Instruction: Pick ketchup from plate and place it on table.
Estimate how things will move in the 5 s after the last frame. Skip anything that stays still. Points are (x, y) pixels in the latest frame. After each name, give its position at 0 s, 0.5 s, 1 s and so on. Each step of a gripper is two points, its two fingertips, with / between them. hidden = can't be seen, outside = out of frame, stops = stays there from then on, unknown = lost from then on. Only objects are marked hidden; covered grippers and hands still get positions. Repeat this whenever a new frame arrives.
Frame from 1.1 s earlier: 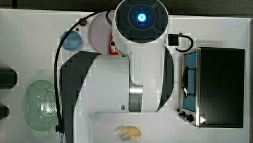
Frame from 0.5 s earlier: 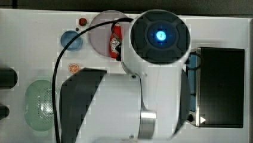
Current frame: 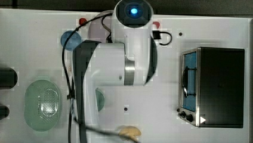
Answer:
gripper: (133, 62)/(115, 49) (129, 54)/(112, 48) (130, 46)/(113, 44) (126, 41)/(111, 40) (124, 40)/(111, 40) (122, 36)/(112, 36) (126, 44)/(114, 43) (134, 30)/(119, 28) (148, 54)/(133, 51) (143, 80)/(131, 78) (141, 88)/(129, 84)

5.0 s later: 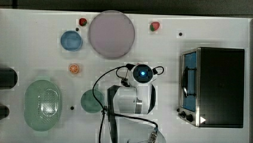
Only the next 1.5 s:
gripper: (141, 88)/(128, 84) (143, 76)/(127, 70) (146, 52)/(128, 39) (145, 50)/(124, 33)

